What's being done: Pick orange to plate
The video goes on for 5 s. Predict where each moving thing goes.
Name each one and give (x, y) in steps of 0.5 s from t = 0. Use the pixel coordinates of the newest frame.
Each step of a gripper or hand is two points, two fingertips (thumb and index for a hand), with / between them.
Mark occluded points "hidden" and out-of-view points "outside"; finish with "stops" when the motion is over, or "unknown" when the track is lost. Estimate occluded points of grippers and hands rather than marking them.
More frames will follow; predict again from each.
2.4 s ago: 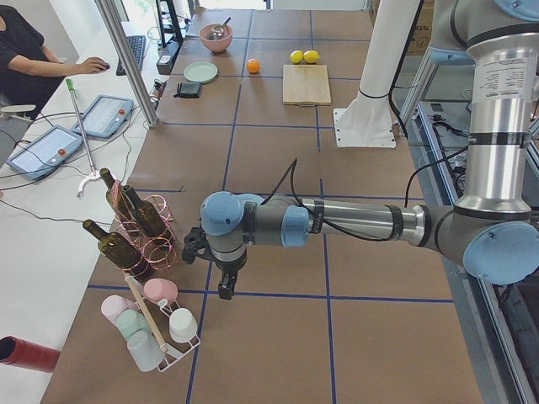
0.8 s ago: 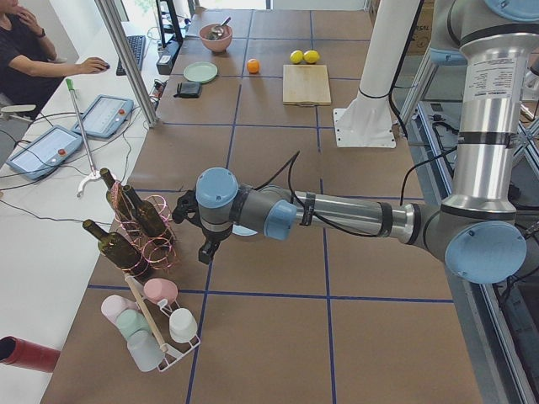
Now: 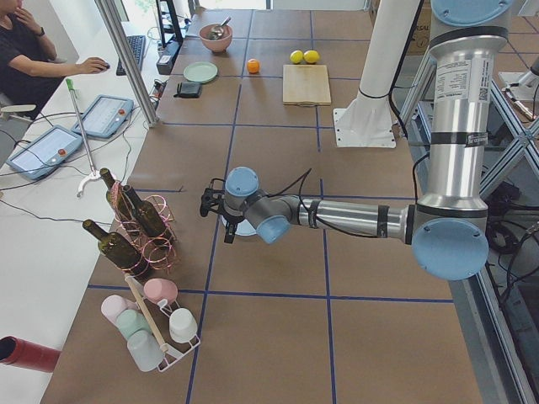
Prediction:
light blue plate: (244, 215) (244, 215) (244, 215) (244, 215) (244, 215) (243, 211) (239, 198) (233, 173) (227, 148) (235, 126) (247, 116)
left gripper: (227, 243)/(229, 239) (234, 244)/(235, 240) (238, 244)/(239, 240) (238, 242)/(239, 238) (238, 240)/(239, 236) (239, 237)/(240, 234) (237, 225)/(238, 223) (232, 198)/(233, 195) (227, 170)/(228, 168) (235, 144)/(236, 142) (248, 131)/(249, 129)
hand on the left: (18, 15)/(16, 9) (18, 15)/(16, 9) (18, 14)/(16, 9) (18, 15)/(16, 9) (18, 15)/(17, 9) (22, 19)/(19, 15) (25, 23)/(21, 19) outside outside outside outside

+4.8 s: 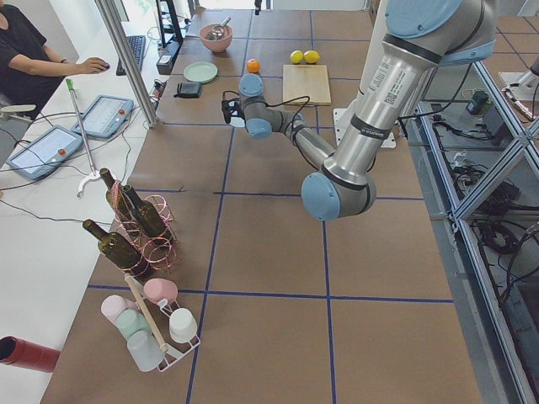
light blue plate: (246, 114) (249, 117) (253, 120) (253, 122) stops
left gripper: (246, 130)/(247, 128) (251, 133)/(252, 130) (256, 135)/(257, 132) (251, 132)/(252, 129) (246, 129)/(248, 126) (242, 126)/(244, 123) (241, 125)/(242, 122) (240, 125)/(242, 122) (238, 126)/(240, 122) (236, 126)/(238, 123) (233, 129)/(234, 125)
right gripper: (257, 15)/(257, 13) (256, 18)/(257, 16) (256, 21)/(257, 20) (256, 31)/(256, 29) (255, 42)/(256, 39) (253, 55)/(254, 52) (252, 64)/(253, 60) (252, 68)/(253, 64) (250, 66)/(250, 62) (247, 63)/(248, 59) (245, 65)/(246, 60)

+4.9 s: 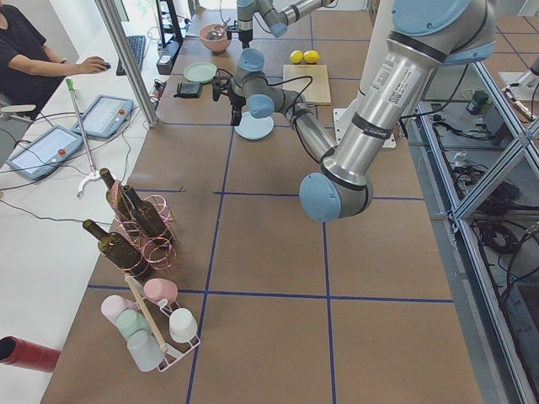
left gripper: (234, 126)/(236, 123) (224, 142)/(226, 138) (215, 157)/(217, 153) (205, 173)/(207, 169) (204, 186)/(206, 181) (203, 198)/(206, 193) (202, 218)/(205, 212) (200, 248)/(203, 242) (203, 273)/(206, 267) (213, 290)/(217, 284) (224, 307)/(227, 301)
right gripper: (245, 61)/(246, 57) (246, 82)/(247, 77) (247, 102)/(248, 97) (248, 123)/(248, 118) (248, 103)/(249, 99) (249, 80)/(249, 76) (251, 55)/(251, 52) (255, 31)/(255, 29) (257, 16)/(257, 14) outside outside
hand on the right: (103, 63)/(110, 66) (103, 63)/(110, 66) (103, 63)/(110, 66) (103, 63)/(110, 66) (103, 63)/(110, 66) (103, 64)/(110, 66) (103, 64)/(110, 66) (103, 64)/(110, 66) (95, 60)/(103, 63) (77, 50)/(84, 53) (58, 40)/(65, 43)

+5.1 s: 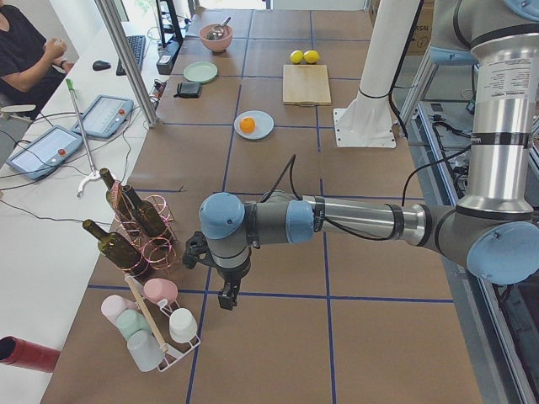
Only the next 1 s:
hand on the right: (56, 39)/(63, 42) (61, 49)/(67, 53) (66, 60)/(71, 64)

